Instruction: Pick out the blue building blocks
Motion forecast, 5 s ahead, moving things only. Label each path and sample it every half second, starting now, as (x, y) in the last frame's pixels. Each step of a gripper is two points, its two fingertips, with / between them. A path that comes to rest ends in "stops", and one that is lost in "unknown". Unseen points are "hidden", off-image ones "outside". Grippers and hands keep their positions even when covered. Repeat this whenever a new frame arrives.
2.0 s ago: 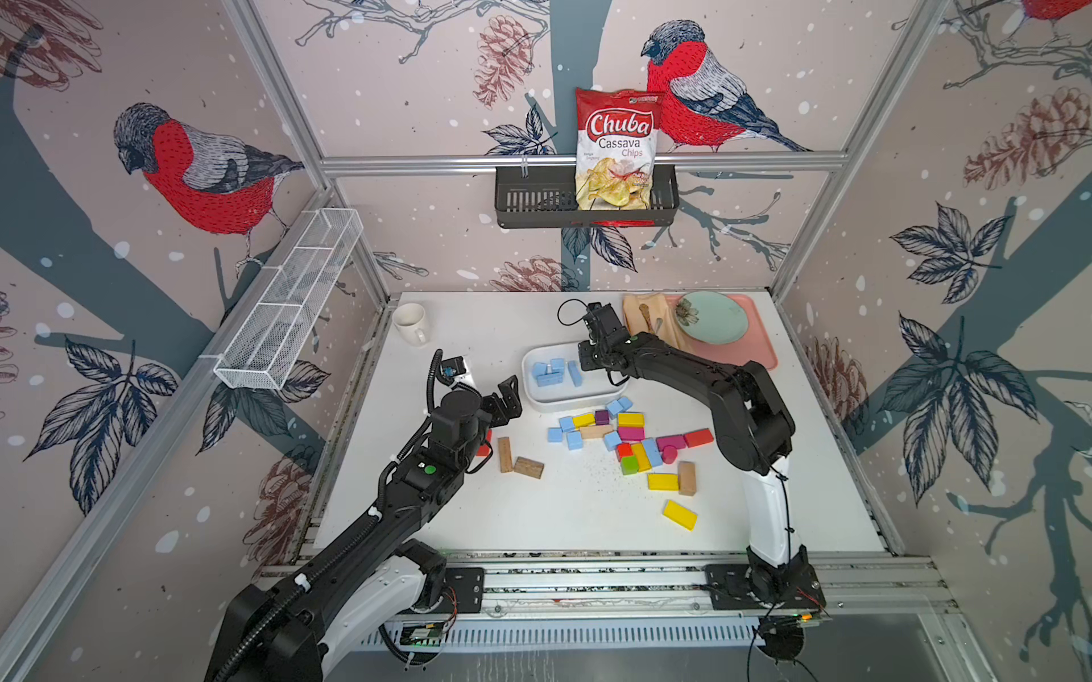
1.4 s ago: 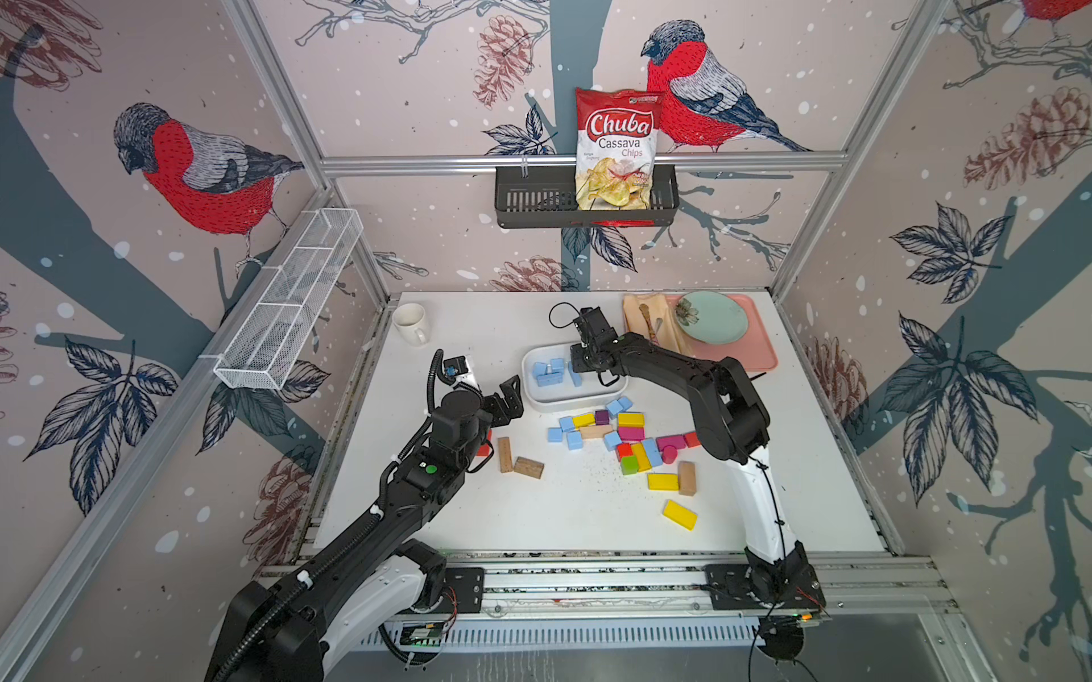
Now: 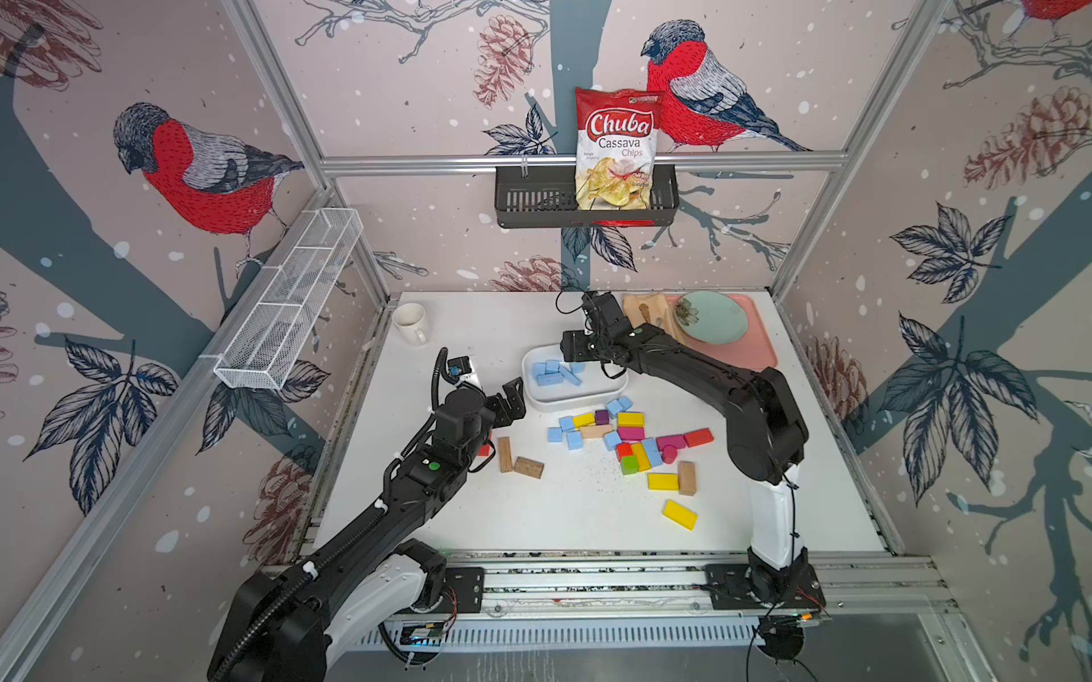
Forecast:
robot's left gripper: (482, 388)/(520, 380) (495, 383)/(533, 376) (532, 398)/(572, 395) (555, 425)/(591, 421) (564, 436)/(589, 433) (568, 439)/(587, 437) (570, 438)/(583, 436) (570, 395)/(584, 393) (581, 347)/(593, 345) (593, 348)/(604, 346) (589, 354)/(601, 353)
robot's right gripper: (561, 346)/(591, 344) (585, 360)/(623, 355) (612, 374)/(652, 372) (626, 387)/(667, 385) (634, 389)/(675, 388) (637, 391)/(678, 391) (638, 393)/(678, 393) (641, 388)/(682, 390) (645, 387)/(686, 389) stops

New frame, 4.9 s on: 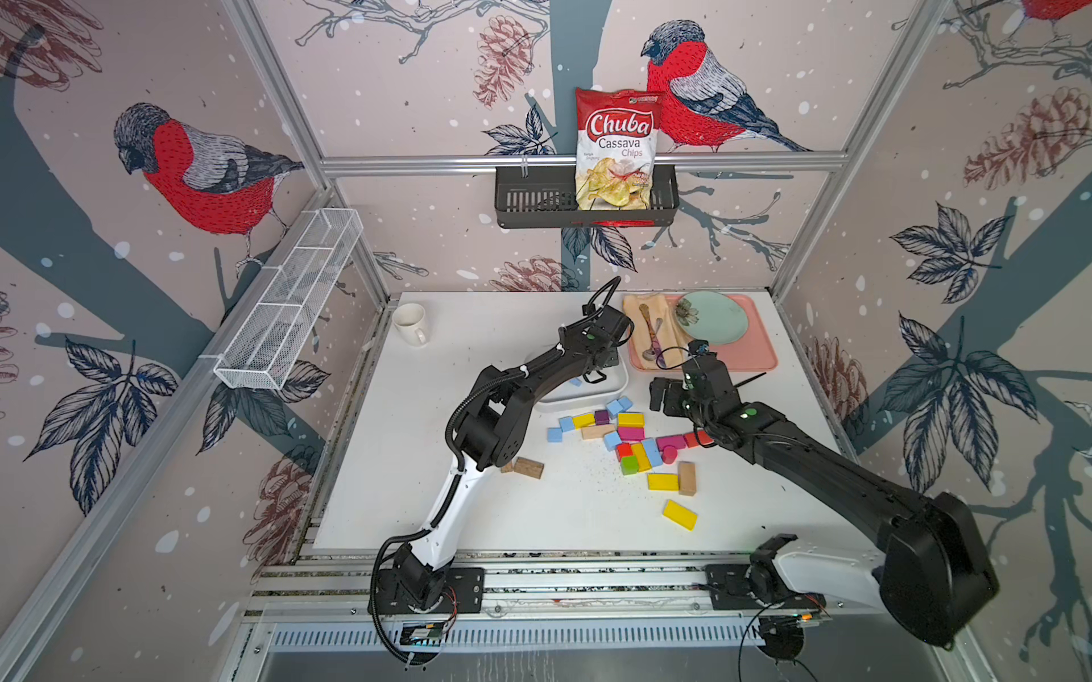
robot's left gripper: (590, 354)/(602, 352) (584, 355)/(605, 353) (570, 351)/(602, 346) (543, 376)/(582, 376) (527, 397)/(565, 400) stops
robot's right gripper: (652, 385)/(693, 389) (653, 389)/(695, 393) (655, 393)/(697, 397) (631, 410)/(672, 408) (595, 429)/(627, 421) (601, 436)/(620, 430) (602, 437)/(615, 433) (601, 428)/(613, 425) (606, 368)/(619, 366) (587, 353)/(598, 350) (581, 359)/(592, 356)

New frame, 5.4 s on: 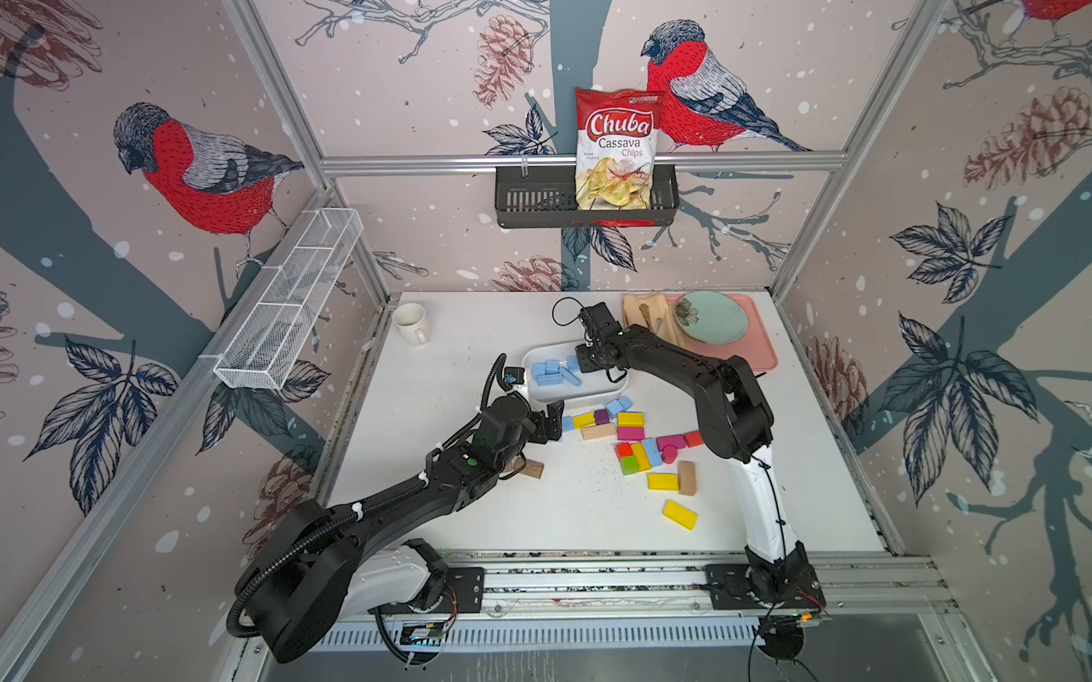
robot's right gripper: (582, 360)/(594, 357) (578, 356)/(596, 352) (580, 349)/(609, 343) (601, 378)/(638, 371) (606, 405)/(637, 396) (608, 410)/(630, 402) (608, 410)/(625, 404) (608, 409)/(622, 404) (609, 408)/(620, 403) (609, 401)/(621, 396) (593, 381)/(604, 377)

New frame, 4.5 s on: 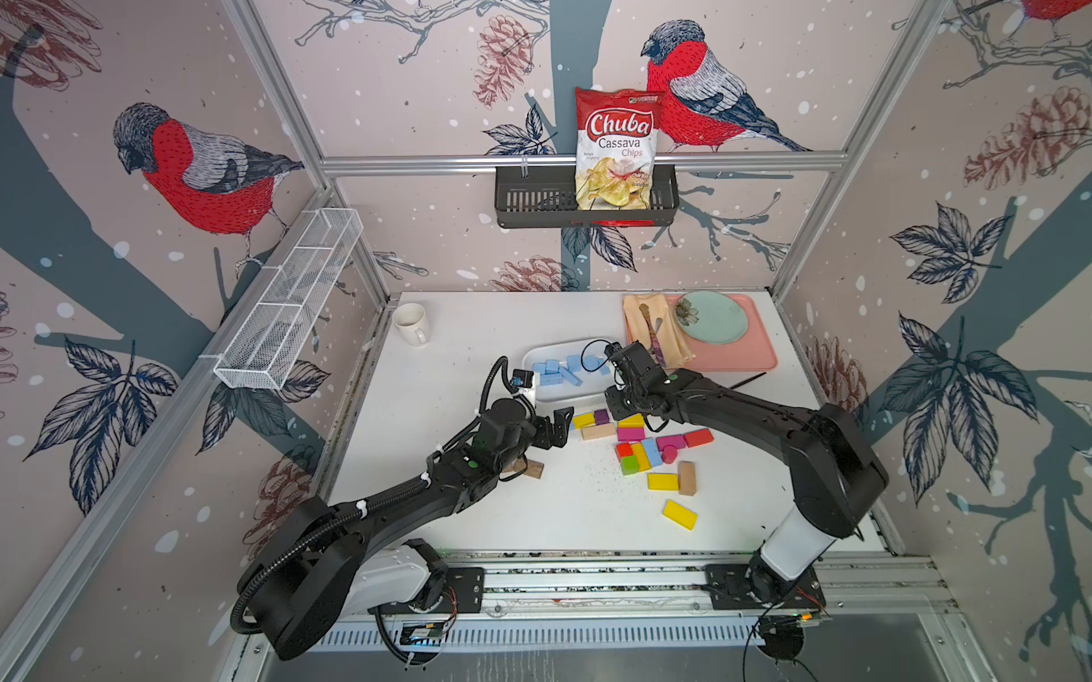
robot's right gripper: (609, 401)/(621, 396) (593, 381)/(604, 377) (582, 375)/(594, 372) (575, 373)/(587, 369) (568, 372)/(585, 366) (571, 360)/(600, 353) (576, 367)/(612, 358) (570, 372)/(606, 359) (573, 375)/(607, 360) (575, 356)/(613, 348) (602, 380)/(642, 374)

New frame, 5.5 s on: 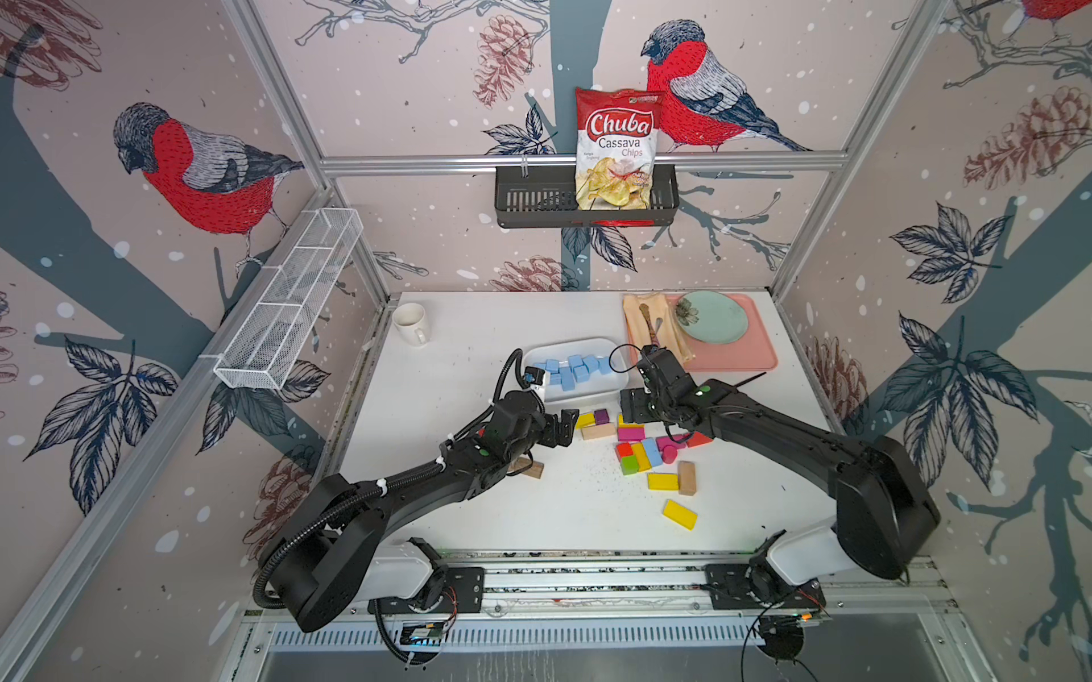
robot's right gripper: (623, 404)/(659, 400) (622, 403)/(648, 401) (621, 407)/(641, 405) (624, 408)/(637, 406) (626, 405)/(637, 403) (632, 397)/(645, 396) (623, 379)/(635, 378) (600, 374)/(612, 372) (591, 381)/(607, 377) (586, 381)/(607, 377) (583, 373)/(614, 367)

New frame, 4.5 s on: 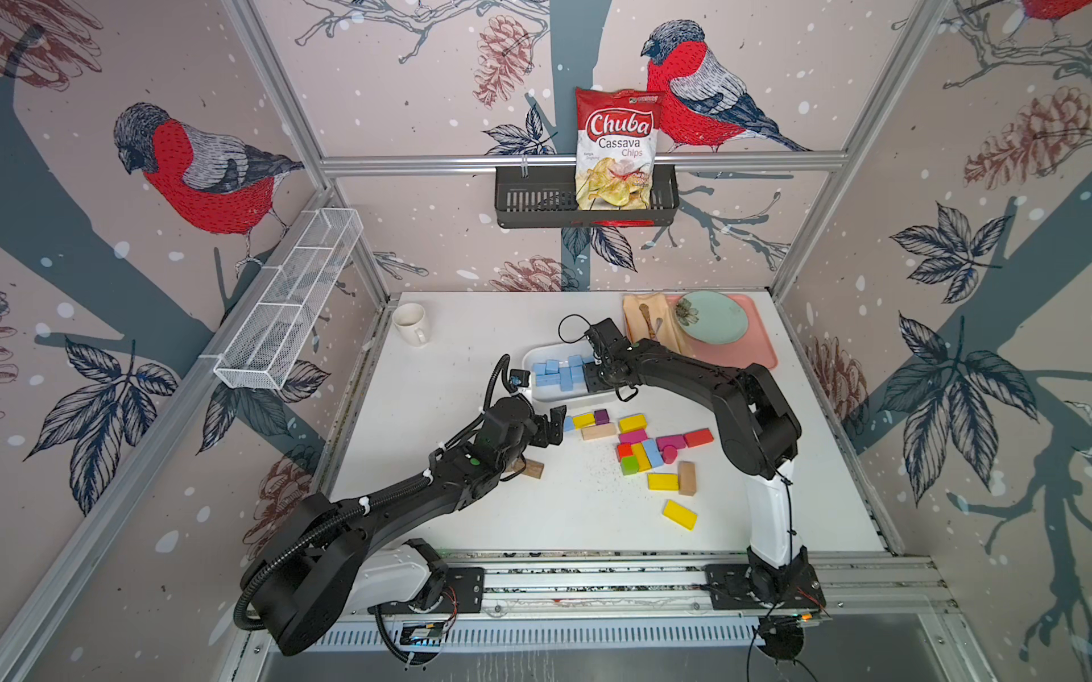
robot's left gripper: (526, 403)/(565, 408) (526, 402)/(565, 408) (526, 403)/(565, 409) (527, 403)/(565, 409) (528, 404)/(566, 410) (540, 413)/(573, 422) (544, 428)/(572, 436) (548, 433)/(569, 438) (549, 431)/(565, 435) (549, 432)/(562, 435) (547, 423)/(560, 426)
robot's right gripper: (586, 381)/(607, 377) (583, 373)/(614, 367) (583, 376)/(619, 368) (578, 368)/(615, 361) (582, 360)/(620, 354) (611, 381)/(650, 376) (618, 387)/(657, 379) stops

